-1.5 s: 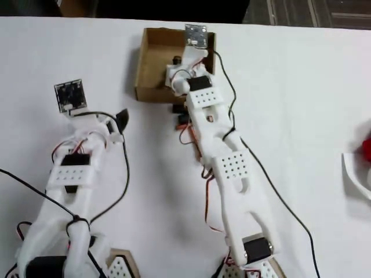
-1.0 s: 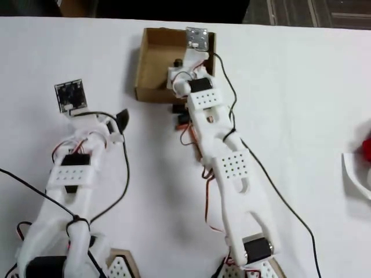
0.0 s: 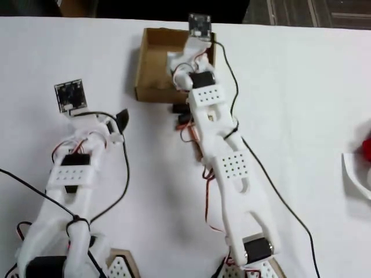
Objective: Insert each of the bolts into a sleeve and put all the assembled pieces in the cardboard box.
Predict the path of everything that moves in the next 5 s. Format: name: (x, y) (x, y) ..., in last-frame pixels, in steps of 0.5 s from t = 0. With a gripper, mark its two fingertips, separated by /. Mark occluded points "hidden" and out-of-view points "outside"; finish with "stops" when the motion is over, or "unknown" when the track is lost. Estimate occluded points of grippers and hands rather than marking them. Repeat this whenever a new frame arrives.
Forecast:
right gripper: (179, 69)/(194, 67) (180, 84)/(196, 82) (182, 99)/(198, 96) (183, 114)/(199, 110) (183, 122)/(198, 118) (181, 121)/(197, 118) (181, 121)/(196, 122) (181, 121)/(196, 123) (180, 122)/(195, 124) (180, 122)/(195, 126) (180, 123)/(194, 127)

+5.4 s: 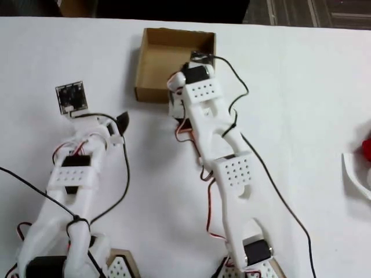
right gripper: (182, 127)/(197, 127) (181, 128)/(196, 127) (183, 125)/(197, 125) (183, 125)/(197, 125) (182, 125)/(196, 124) (184, 126)/(197, 125) (185, 130)/(198, 128) (184, 133)/(197, 130) (182, 135)/(194, 131) (182, 136)/(193, 133) (182, 131)/(192, 129)

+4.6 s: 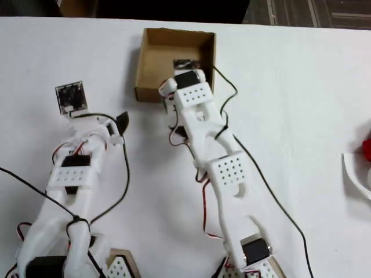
black sleeve: hidden hidden hidden (184, 114) hidden hidden (208, 92) (234, 90) (261, 97) (294, 103) (300, 105)
left gripper: (101, 116)/(127, 111) (101, 116)/(127, 111) (101, 116)/(127, 111) (101, 116)/(127, 111) (101, 116)/(127, 111) (102, 116)/(127, 112) (103, 118)/(128, 114) (139, 125)/(162, 131) (165, 132)/(185, 142) (190, 142)/(210, 153) (195, 153)/(214, 164)
right gripper: (183, 136)/(193, 133) (182, 130)/(192, 128) (182, 124)/(192, 122) (181, 114)/(190, 112) (185, 103)/(194, 102) (197, 97)/(206, 95) (202, 91)/(213, 89) (229, 89)/(241, 88) (255, 96)/(269, 96) (288, 101)/(301, 103) (293, 103)/(307, 105)

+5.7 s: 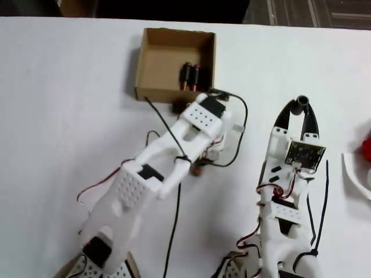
copper bolt: (199, 156) (162, 138) (140, 130) (141, 138) (142, 130) (143, 126) stops
left gripper: (195, 159)/(203, 163) (157, 136)/(160, 144) (135, 125)/(135, 135) (136, 133)/(137, 142) (132, 119)/(140, 128) (128, 115)/(143, 122) (128, 129)/(144, 127) (135, 133)/(154, 114) (131, 137)/(147, 113) (127, 140)/(143, 114) (129, 136)/(141, 121)

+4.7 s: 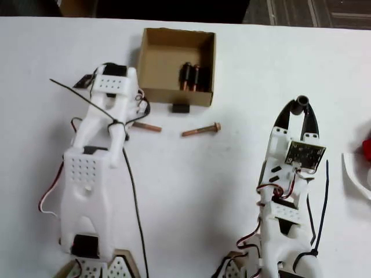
black sleeve: (300, 105) (300, 105) (300, 105) (298, 105) (287, 105) (267, 110) (239, 113) (220, 111) (220, 106) hidden hidden
copper bolt: (143, 126) (141, 128) (137, 138) hidden (142, 116) (152, 97) (165, 82) (182, 77) (204, 86) (210, 84) (217, 81)
left gripper: (127, 140)/(143, 115) (129, 135)/(139, 125) (127, 136)/(134, 135) (128, 134)/(136, 135) (137, 116)/(145, 118) (148, 92)/(157, 93) (160, 75)/(173, 77) (177, 69)/(192, 72) (200, 77)/(214, 82) (206, 75)/(221, 80) (212, 72)/(227, 77)
right gripper: (293, 103)/(307, 105) (293, 103)/(307, 105) (293, 103)/(307, 105) (291, 103)/(305, 105) (280, 103)/(294, 104) (260, 109)/(274, 109) (233, 112)/(247, 111) (213, 111)/(227, 109) (212, 106)/(226, 103) stops

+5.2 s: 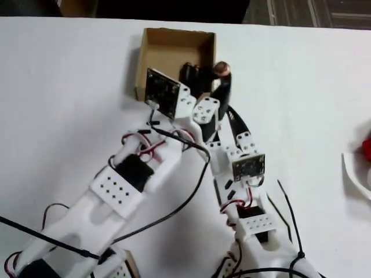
black sleeve: hidden (219, 109) (218, 109) (217, 108) (219, 105) (217, 106) (217, 107) (217, 98) (209, 70) (195, 44) (189, 35)
copper bolt: (219, 81) (213, 85) (212, 89) (212, 95) (218, 102) (217, 105) (217, 107) (217, 98) (209, 72) (195, 47) (189, 38)
left gripper: (215, 71)/(230, 76) (208, 75)/(222, 80) (206, 80)/(220, 84) (206, 87)/(220, 91) (213, 94)/(226, 98) (208, 92)/(232, 99) (202, 85)/(230, 94) (179, 71)/(208, 79) (133, 77)/(157, 80) (108, 110)/(130, 109) (109, 113)/(131, 112)
right gripper: (212, 108)/(225, 104) (211, 108)/(224, 105) (210, 109)/(223, 105) (209, 109)/(223, 105) (212, 107)/(226, 104) (210, 107)/(224, 104) (211, 108)/(225, 105) (210, 97)/(224, 93) (202, 67)/(216, 64) (189, 43)/(202, 40) (183, 34)/(195, 32)

